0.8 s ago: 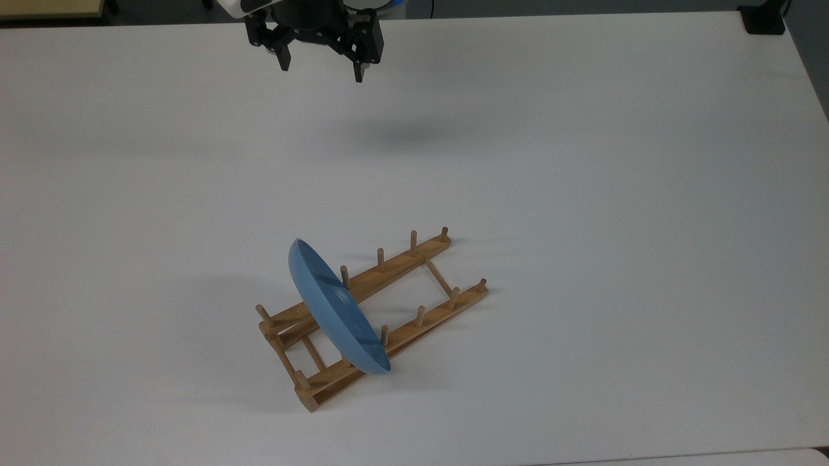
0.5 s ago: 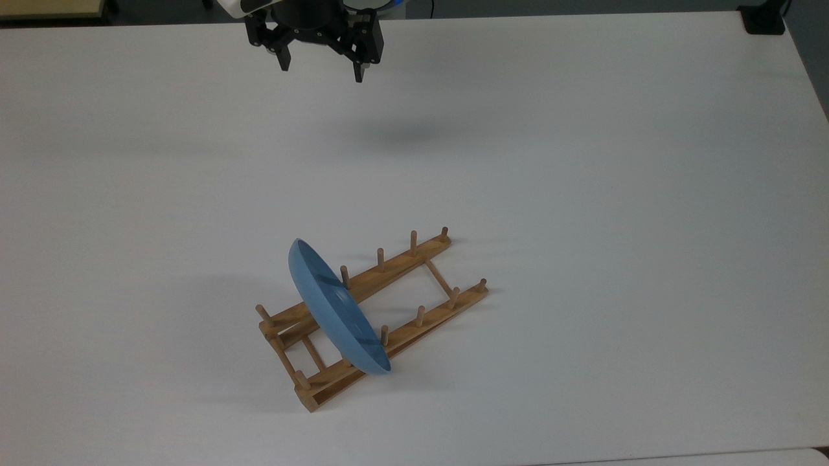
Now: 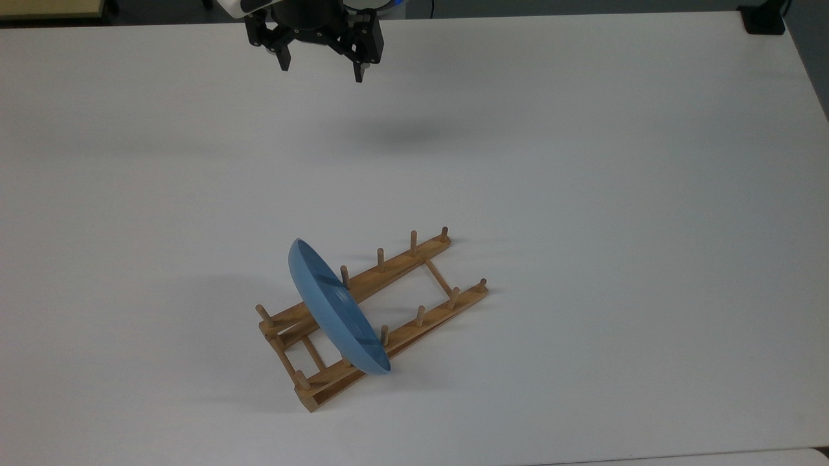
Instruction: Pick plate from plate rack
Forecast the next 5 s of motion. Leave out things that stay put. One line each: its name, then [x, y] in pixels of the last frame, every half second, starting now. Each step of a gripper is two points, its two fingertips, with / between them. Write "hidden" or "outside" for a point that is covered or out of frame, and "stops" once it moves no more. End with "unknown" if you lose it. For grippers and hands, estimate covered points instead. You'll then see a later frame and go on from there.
gripper: [289, 65]/[357, 75] [289, 65]/[357, 75] [291, 66]/[359, 76] [290, 66]/[358, 76] [280, 74]/[355, 85] [254, 147]/[334, 161] [281, 222]/[351, 230] [281, 263]/[335, 270] [280, 268]/[312, 272] [281, 274]/[308, 277] [292, 276]/[298, 276]

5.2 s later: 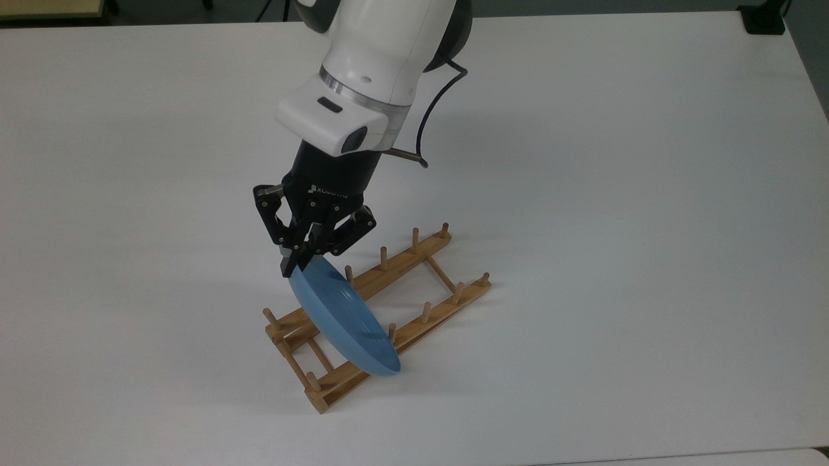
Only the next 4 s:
blue plate: [343, 312] [331, 295] [321, 281] [293, 175] [326, 148] [335, 146] stops
gripper: [288, 274]/[294, 275] [266, 248]/[273, 250] [245, 223]/[252, 225] [221, 149]/[225, 149] [274, 119]/[278, 118] [277, 144]/[281, 144] [268, 149]/[276, 148] [236, 145]/[284, 144] [261, 99]/[325, 101]

